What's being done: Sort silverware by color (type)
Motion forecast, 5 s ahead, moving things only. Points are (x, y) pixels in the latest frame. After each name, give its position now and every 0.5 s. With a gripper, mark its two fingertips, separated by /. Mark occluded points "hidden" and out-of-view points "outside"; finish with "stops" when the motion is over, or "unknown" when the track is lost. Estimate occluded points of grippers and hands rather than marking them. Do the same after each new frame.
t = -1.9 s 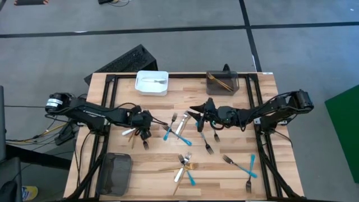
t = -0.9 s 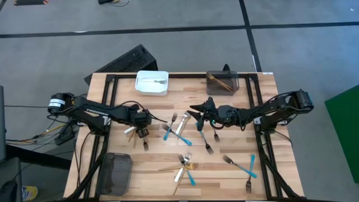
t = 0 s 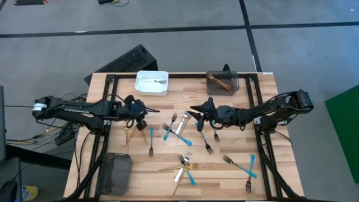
white-handled fork: hidden (148, 98) hidden (154, 83) stops
robot's left gripper: (146, 109)/(147, 112) (154, 82)/(155, 85) (157, 74)/(158, 78) (152, 78)/(154, 83) (151, 96)/(153, 100) (143, 109)/(146, 113) (140, 113)/(143, 116) (139, 111)/(143, 114) (140, 106)/(144, 109) (141, 107)/(144, 110) (140, 99)/(143, 102)
robot's right gripper: (188, 112)/(190, 107) (188, 108)/(191, 104) (189, 111)/(191, 106) (189, 111)/(191, 107) (191, 113)/(193, 109) (190, 114)/(193, 110) (190, 114)/(193, 110) (199, 116)/(202, 114) (203, 122)/(205, 120) (197, 120)/(199, 118) (211, 117)/(213, 114)

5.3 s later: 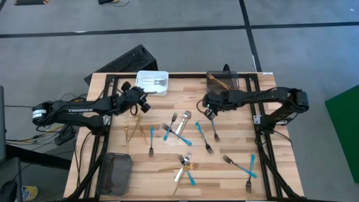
gold fork: (179, 168) (179, 168) (179, 168) (179, 168) (179, 168) (179, 168) (179, 168) (178, 167) (178, 167) (188, 160) (203, 135)
gold fork: (181, 178) (181, 178) (181, 178) (181, 178) (181, 178) (181, 178) (181, 178) (181, 178) (182, 177) (183, 172) (183, 159)
robot's left gripper: (144, 89)/(147, 93) (140, 85)/(144, 88) (143, 96)/(147, 100) (148, 99)/(151, 103) (149, 106)/(152, 110) (149, 108)/(151, 112) (148, 107)/(151, 111) (148, 107)/(151, 111) (148, 108)/(151, 112) (148, 107)/(151, 111) (161, 112)/(163, 117)
robot's right gripper: (212, 106)/(215, 103) (216, 108)/(219, 106) (223, 128)/(225, 125) (221, 147)/(224, 144) (200, 163)/(202, 160) (199, 171)/(202, 164) (195, 168)/(197, 163) (196, 168)/(197, 165) (194, 170)/(195, 167) (199, 158)/(199, 158) (202, 137)/(202, 137)

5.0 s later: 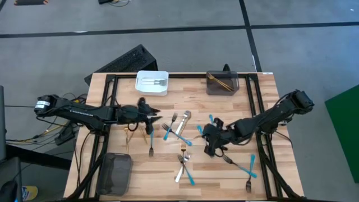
gold fork: (203, 135) (200, 126) (192, 122) (190, 116) (187, 105) (188, 105) (191, 100) (204, 90) (219, 82) hidden hidden
gold fork: (183, 159) (170, 166) stops
robot's left gripper: (161, 112)/(163, 117) (175, 122)/(176, 127) (178, 125)/(178, 129) (178, 120)/(178, 120) (181, 110)/(181, 110) (181, 111)/(181, 112) (180, 111)/(181, 113) (174, 106)/(176, 111) (167, 103)/(170, 107) (152, 99)/(155, 103) (142, 108)/(146, 111)
robot's right gripper: (202, 137)/(202, 137) (199, 125)/(199, 125) (197, 122)/(197, 122) (197, 119)/(198, 116) (198, 111)/(203, 107) (186, 108)/(189, 104) (186, 105)/(186, 105) (208, 78)/(208, 78) (220, 75)/(220, 74) (217, 79)/(221, 75) (201, 87)/(205, 82)

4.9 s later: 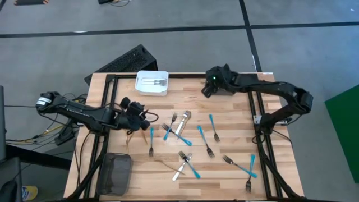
blue-handled fork: (170, 127) (170, 127) (170, 127) (170, 127) (167, 119) (163, 111) (154, 108) (143, 108) (138, 109) (137, 105) (136, 102)
blue-handled fork: (177, 135) (177, 135) (177, 135) (177, 135) (173, 133) (170, 130) stops
robot's left gripper: (144, 106)/(147, 109) (144, 112)/(147, 116) (163, 118)/(164, 122) (171, 120)/(173, 124) (171, 121)/(172, 122) (170, 113)/(170, 113) (161, 98)/(161, 98) (145, 104)/(145, 104) (138, 98)/(138, 98) (147, 81)/(147, 81) (138, 98)/(138, 98)
robot's right gripper: (205, 83)/(210, 78) (196, 99)/(199, 94) (197, 114)/(201, 108) (203, 114)/(207, 109) (206, 108)/(210, 103) (211, 90)/(215, 85) (200, 88)/(204, 83) (199, 87)/(202, 83) (200, 89)/(203, 84) (204, 82)/(208, 77) (201, 79)/(205, 76)

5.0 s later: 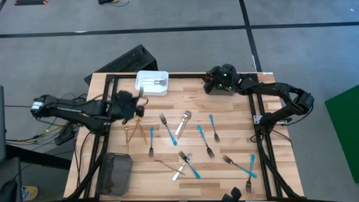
blue-handled fork: (136, 102) (134, 133) (120, 158) (107, 170) (115, 175) (119, 170) stops
blue-handled fork: (240, 167) (240, 167) (240, 167) (240, 167) (240, 167) (240, 167) (240, 167) (240, 167) (240, 167) (236, 161) (230, 154)
dark gray plastic bin: (114, 174) (114, 174) (114, 174) (114, 174) (115, 174) (118, 167) stops
robot's left gripper: (138, 98)/(138, 98) (138, 127)/(138, 127) (126, 154)/(126, 154) (115, 166)/(115, 166) (119, 162)/(120, 163) (129, 146)/(132, 151) (134, 145)/(136, 151) (153, 131)/(154, 137) (163, 122)/(164, 129) stops
robot's right gripper: (201, 79)/(205, 76) (194, 97)/(197, 93) (193, 102)/(196, 98) (192, 104)/(195, 99) (192, 104)/(195, 100) (195, 111)/(198, 107) (218, 123)/(222, 118) (233, 146)/(236, 140) (235, 162)/(239, 157) stops

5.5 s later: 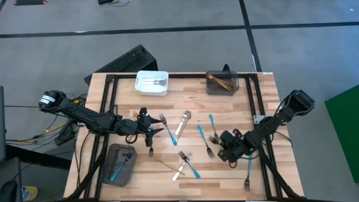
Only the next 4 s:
blue-handled fork: (225, 148) (223, 146) (219, 146) (204, 139) (188, 130) (184, 132) (184, 130) (183, 123) (183, 117)
robot's left gripper: (162, 121)/(164, 128) (162, 120)/(164, 126) (161, 119)/(163, 125) (161, 119)/(163, 125) (167, 124)/(169, 130) (174, 128)/(174, 135) (174, 129)/(174, 136) (173, 118)/(175, 124) (179, 111)/(180, 117)
robot's right gripper: (220, 145)/(221, 144) (217, 145)/(219, 142) (217, 145)/(218, 144) (202, 134)/(202, 134) (184, 128)/(184, 128) (182, 132)/(182, 132) (182, 133)/(182, 132) (181, 122)/(181, 122) (182, 117)/(182, 117)

